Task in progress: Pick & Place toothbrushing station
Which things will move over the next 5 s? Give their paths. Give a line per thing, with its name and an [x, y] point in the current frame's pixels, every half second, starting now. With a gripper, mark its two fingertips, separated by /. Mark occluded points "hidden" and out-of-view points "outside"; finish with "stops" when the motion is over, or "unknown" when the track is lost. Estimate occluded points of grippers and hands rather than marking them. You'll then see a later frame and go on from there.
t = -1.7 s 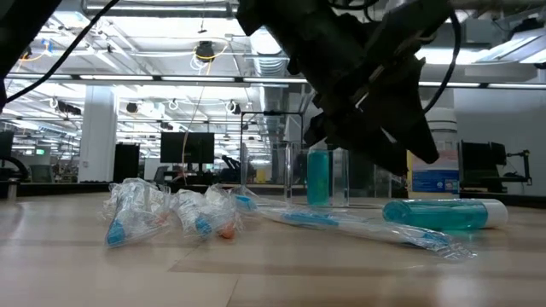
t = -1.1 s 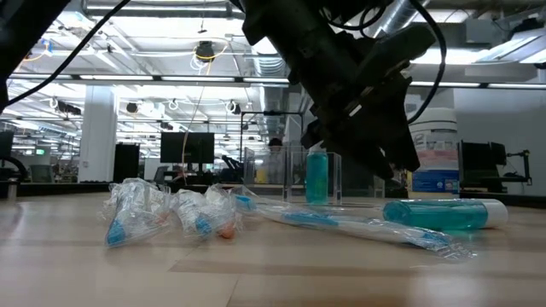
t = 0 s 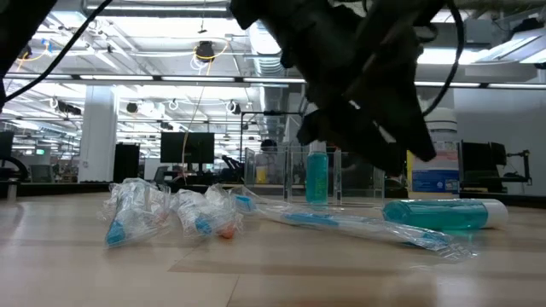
blue mouthwash bottle: [445, 214] [445, 214] [465, 217] [478, 218] [514, 173] hidden hidden hidden hidden hidden hidden
robot's left gripper: [402, 169]/[430, 153] [404, 179]/[432, 165] [418, 216]/[451, 203] [426, 223]/[447, 214] [478, 189]/[494, 180] [527, 8]/outside outside outside outside outside outside

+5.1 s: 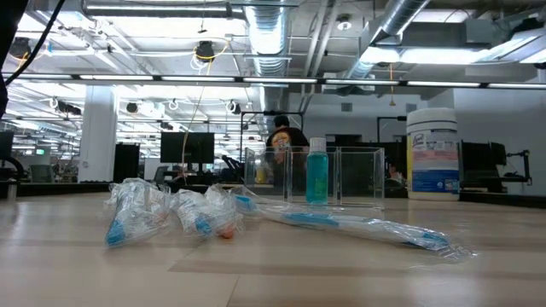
blue mouthwash bottle: hidden hidden hidden hidden hidden [331, 16] [309, 66] [294, 96] [298, 106] [301, 114] [305, 124]
robot's left gripper: outside outside outside outside outside [282, 9]/outside [280, 25]/[285, 16] [276, 39]/[281, 30] [264, 33]/[268, 24] stops
robot's right gripper: outside outside outside outside outside outside/[325, 10] [302, 50]/[304, 58] [286, 78]/[289, 86] [295, 95]/[297, 101] [295, 93]/[296, 100] [298, 105]/[300, 110]

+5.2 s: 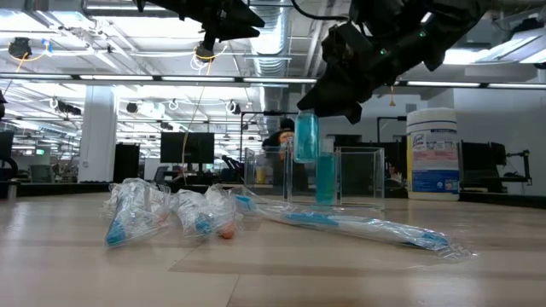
blue mouthwash bottle: [306, 129] [305, 131] [299, 148] [302, 154] [302, 153] [300, 171] stops
robot's left gripper: [261, 33]/[265, 25] [261, 33]/[265, 25] [260, 34]/[264, 26] [260, 34]/[264, 27] [260, 34]/[264, 27] [262, 39]/[266, 31] [260, 24]/[264, 16] outside outside outside outside
robot's right gripper: [300, 107]/[301, 113] [299, 111]/[301, 117] [292, 125]/[293, 130] [295, 131]/[296, 135] [294, 128]/[295, 135] [291, 122]/[292, 130] [274, 58]/[275, 68] outside outside outside outside

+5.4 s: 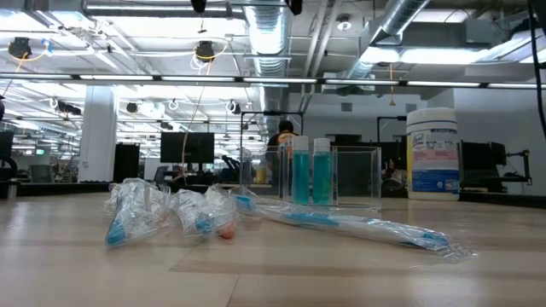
wrapped orange toothbrush: [119, 200] [119, 200] [119, 200] [119, 200] [119, 200] [119, 200] [119, 200] [119, 200] [119, 200] [120, 200] [100, 197]
robot's left gripper: outside outside outside outside outside outside outside [170, 65]/[170, 51] [95, 159]/[112, 148] [104, 182]/[128, 170] [123, 210]/[142, 201]
robot's right gripper: outside outside/[270, 6] [278, 14]/[286, 31] [285, 85]/[299, 103] [281, 126]/[294, 141] [263, 146]/[277, 164] [238, 86]/[250, 107] outside/[232, 1] outside outside outside

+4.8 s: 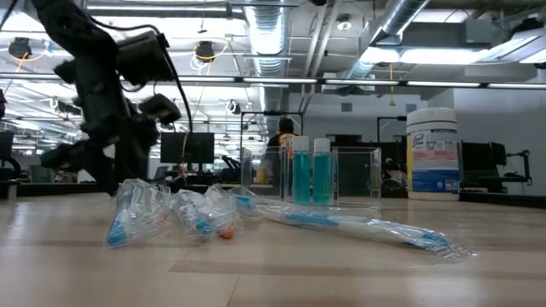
wrapped orange toothbrush: [122, 200] [67, 194] [183, 153] [223, 93] [241, 89] [251, 95] [253, 115] [254, 134] [254, 146] [255, 153] [255, 153]
wrapped orange toothbrush: [159, 206] [159, 206] [177, 206] stops
wrapped blue toothbrush: [132, 214] [122, 218] [122, 216] [102, 215] stops
robot's left gripper: [120, 199]/[144, 187] [138, 204]/[140, 204] [204, 135]/[204, 135] [216, 7]/[216, 7] [240, 29]/[240, 29] [253, 61]/[253, 61] [259, 89]/[259, 89] [261, 109]/[261, 107] [262, 112]/[261, 94] [256, 119]/[257, 102] [213, 149]/[222, 131]

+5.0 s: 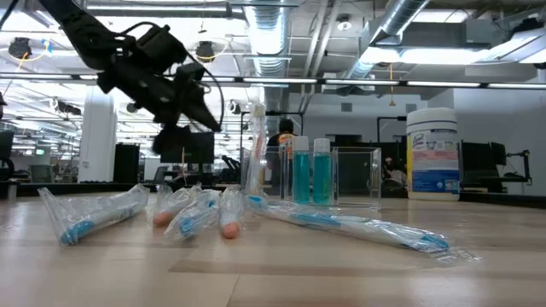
wrapped orange toothbrush: [175, 206] [175, 206] [175, 206] [175, 206] [175, 206] [161, 206] [185, 160] [213, 89] [240, 33] [259, 49] [270, 78]
wrapped blue toothbrush: [99, 215] [99, 215] [99, 215] [99, 215] [99, 215] [99, 215] [87, 216] [83, 217] stops
robot's left gripper: [213, 149]/[222, 131] [177, 167]/[195, 147] [171, 188]/[192, 169] [183, 199]/[206, 179] [185, 204]/[207, 185] [201, 199]/[204, 196] [231, 162]/[231, 162] [241, 73]/[241, 73] [228, 3]/[228, 3] [245, 3]/[245, 3] [262, 36]/[262, 36]

